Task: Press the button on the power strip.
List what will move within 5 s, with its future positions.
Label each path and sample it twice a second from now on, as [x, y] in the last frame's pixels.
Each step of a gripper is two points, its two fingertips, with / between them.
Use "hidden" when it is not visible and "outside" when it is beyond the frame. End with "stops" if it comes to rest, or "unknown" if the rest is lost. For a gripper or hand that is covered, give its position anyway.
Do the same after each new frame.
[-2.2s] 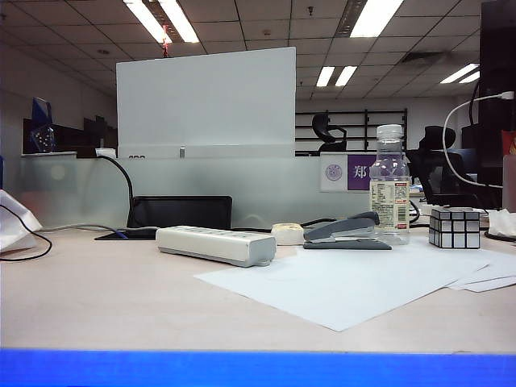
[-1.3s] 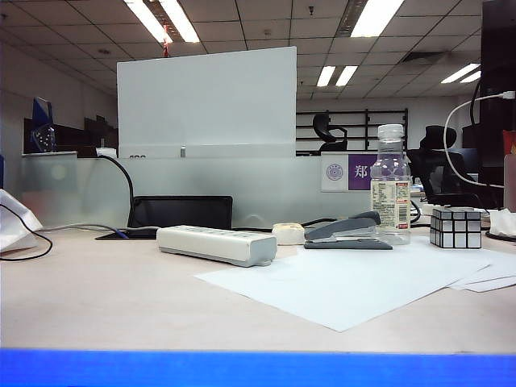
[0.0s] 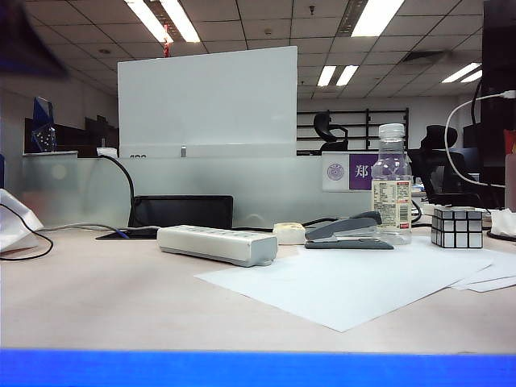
robot's left gripper: [71, 80]/[71, 80] [153, 159]/[153, 159] [161, 181]/[161, 181] [172, 201]/[172, 201] [181, 185]/[181, 185] [189, 201]/[189, 201] [185, 222]/[185, 222] [187, 222]/[187, 222] [185, 220]/[185, 220] [186, 225]/[186, 225] [186, 227]/[186, 227]
robot's right gripper: outside [495, 91]/[495, 91] [405, 109]/[405, 109] [390, 121]/[390, 121] [396, 128]/[396, 128] stops

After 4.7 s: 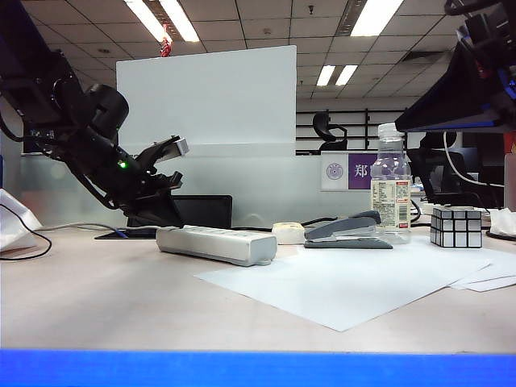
robot's left gripper: [186, 227]/[186, 227] [186, 228]/[186, 228] [191, 236]/[191, 236] [189, 227]/[189, 227] [192, 182]/[192, 182] [185, 175]/[185, 175] [121, 89]/[121, 89] outside outside outside outside
robot's right gripper: [396, 125]/[396, 125] [396, 125]/[396, 125] [396, 125]/[396, 125] [396, 125]/[396, 125] [396, 125]/[396, 125] [396, 126]/[396, 126] [418, 68]/[418, 68] outside outside outside outside

